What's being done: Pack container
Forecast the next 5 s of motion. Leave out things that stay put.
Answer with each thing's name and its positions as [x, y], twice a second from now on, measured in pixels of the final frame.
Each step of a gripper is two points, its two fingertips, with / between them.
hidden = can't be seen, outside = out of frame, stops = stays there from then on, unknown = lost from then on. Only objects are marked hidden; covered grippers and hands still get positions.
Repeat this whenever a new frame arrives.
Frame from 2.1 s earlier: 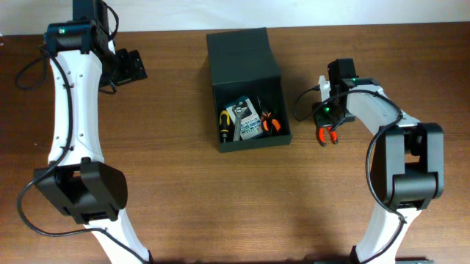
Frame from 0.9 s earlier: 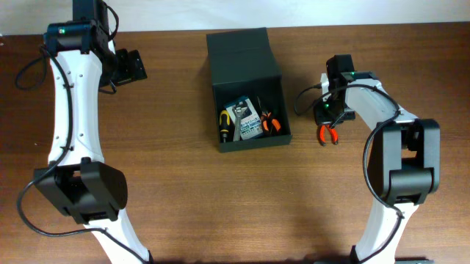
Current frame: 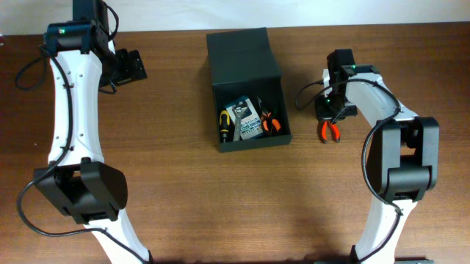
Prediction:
small red-handled cutting pliers: [329, 128] [331, 118] [330, 104] [309, 90] [265, 99] [259, 108] [261, 111] [266, 111] stops
robot's left gripper: [102, 89]/[139, 76] [102, 89]/[139, 76] [102, 89]/[139, 77] [102, 89]/[139, 76] [102, 89]/[139, 77] [102, 89]/[139, 76] [102, 89]/[139, 76] [102, 89]/[139, 76] [100, 81]/[138, 71] [98, 53]/[139, 46] [126, 19]/[154, 16]
robot's right gripper: [326, 118]/[327, 118] [329, 99]/[329, 99] [331, 98]/[331, 98] [305, 77]/[305, 77] [256, 81]/[257, 81] [257, 100]/[258, 100] [253, 100]/[263, 99] [247, 71]/[280, 67] [313, 3]/[364, 4] [372, 22]/[414, 28] [380, 25]/[381, 25]

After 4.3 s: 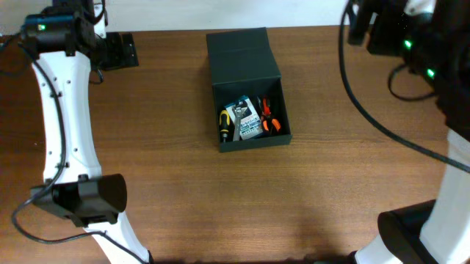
dark green box with hinged lid: [248, 91] [248, 91] [248, 91] [248, 91] [248, 91] [248, 91] [247, 86] [246, 76] [250, 74] stops
robot's left gripper: [90, 65]/[132, 58] [109, 39]/[145, 33] [158, 35]/[173, 31] [187, 68]/[191, 66] [201, 82]/[201, 82] [212, 85]/[212, 85] [218, 56]/[218, 56] [220, 42]/[220, 42] [242, 35]/[242, 35] [236, 39]/[236, 39] [230, 65]/[230, 65]
robot's right gripper: [351, 6]/[407, 11] [383, 23]/[406, 30] [350, 27]/[350, 27] [316, 56]/[316, 56] [297, 68]/[297, 68] [281, 77]/[281, 77] [270, 61]/[270, 61] [273, 49]/[273, 49] [277, 38]/[277, 38] [277, 36]/[277, 36] [278, 41]/[278, 41]

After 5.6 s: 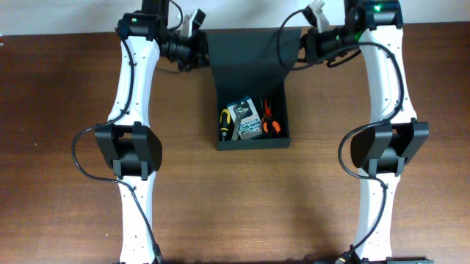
dark green box with hinged lid: [253, 87] [253, 99] [253, 111] [253, 121] [253, 121] [253, 121] [253, 121] [253, 120] [254, 116] [252, 107] [249, 97]
robot's left gripper: [224, 58]/[224, 58] [219, 83]/[219, 83] [204, 65]/[205, 66] [197, 51]/[198, 52] [198, 39]/[199, 39] [216, 40]/[216, 40] [232, 66]/[232, 66] [233, 78]/[233, 78] [234, 81]/[234, 81] [233, 81]/[234, 81] [162, 35]/[177, 32]
robot's right gripper: [284, 57]/[284, 57] [276, 81]/[276, 81] [267, 89]/[267, 89] [240, 99]/[241, 99] [275, 131]/[280, 129] [272, 154]/[274, 154] [271, 157]/[271, 157] [267, 159]/[268, 159] [256, 152]/[256, 152] [253, 150]/[255, 149] [259, 57]/[260, 57]

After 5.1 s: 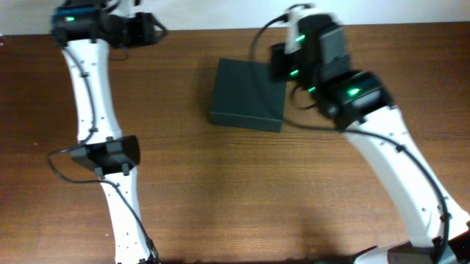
robot's left gripper: [151, 35]/[167, 32] [108, 58]/[131, 51] [96, 60]/[131, 51] stops
robot's right gripper: [273, 49]/[275, 49] [365, 61]/[365, 61] [349, 64]/[382, 76] [349, 63]/[382, 76] [342, 61]/[376, 71] [346, 87]/[389, 87] [329, 157]/[365, 154] [332, 161]/[367, 156] [345, 161]/[380, 165] [342, 163]/[377, 168] [342, 163]/[377, 168]

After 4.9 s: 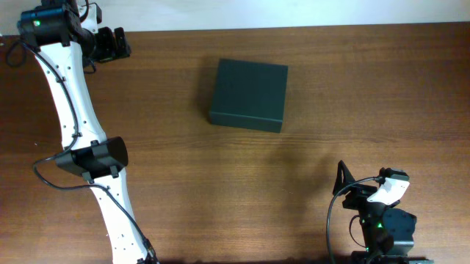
robot's left gripper: [96, 60]/[130, 51] [75, 84]/[120, 73] [15, 103]/[80, 89] [98, 159]/[142, 152] [111, 171]/[151, 164] [113, 170]/[153, 164] [118, 168]/[157, 165] stops

